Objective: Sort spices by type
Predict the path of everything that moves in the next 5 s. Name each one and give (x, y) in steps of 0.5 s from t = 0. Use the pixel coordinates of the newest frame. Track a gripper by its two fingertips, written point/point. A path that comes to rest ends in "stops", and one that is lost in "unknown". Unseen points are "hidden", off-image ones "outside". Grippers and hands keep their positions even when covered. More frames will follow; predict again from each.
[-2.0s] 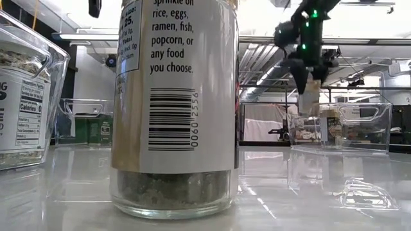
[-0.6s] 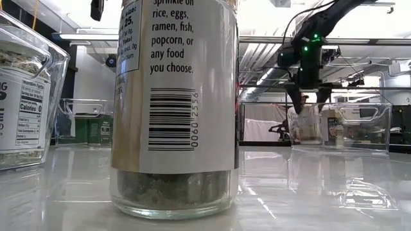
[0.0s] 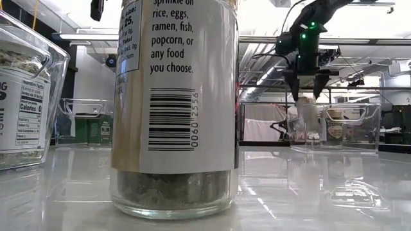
glass seasoning jar with white and gold barcode label: (175, 98) (175, 98) (175, 98) (175, 98) (175, 98) (175, 98) (175, 98) (175, 98) (175, 98) (175, 98) (164, 82)
robot's right gripper: (296, 101)/(314, 100) (301, 109)/(317, 108) (267, 71)/(278, 79) outside outside outside outside outside/(175, 3) outside outside/(169, 48) (166, 5)/(170, 50)

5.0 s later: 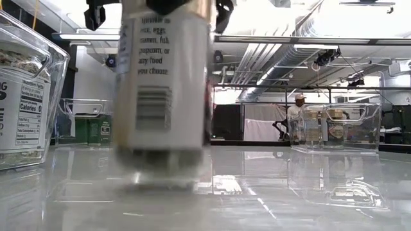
glass seasoning jar with white and gold barcode label: (164, 82) (243, 56) (304, 74) (311, 96) (314, 103) (324, 104) (334, 104) (321, 103) (319, 121) (318, 125) (316, 126)
robot's left gripper: outside outside outside (169, 1)/(169, 1) (178, 16)/(178, 16) (179, 19)/(179, 19) (179, 15)/(179, 15) stops
robot's right gripper: (166, 5)/(170, 50) (237, 41)/(243, 44) (311, 60)/(329, 59) (294, 94)/(309, 93) (298, 95)/(313, 95) (329, 95)/(343, 93) (316, 93)/(331, 93) (313, 98)/(331, 95) (303, 111)/(323, 114) (302, 114)/(323, 116) (300, 114)/(325, 116)

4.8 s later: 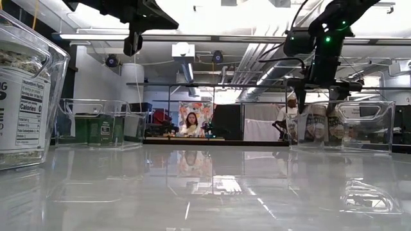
robot's left gripper: (179, 14)/(179, 14) (179, 14)/(179, 14) (174, 5)/(174, 5) outside outside (112, 16)/(112, 16) stops
robot's right gripper: (300, 113)/(326, 116) (300, 112)/(325, 115) (310, 89)/(333, 95) (280, 49)/(288, 58) (279, 27)/(279, 27) (293, 10)/(293, 11) outside outside (320, 21)/(320, 21) (320, 36)/(320, 36) (322, 59)/(322, 59)

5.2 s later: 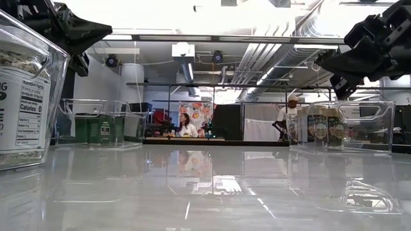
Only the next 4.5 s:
robot's left gripper: (113, 17)/(113, 17) (113, 17)/(113, 17) (105, 17)/(105, 17) (103, 40)/(103, 40) stops

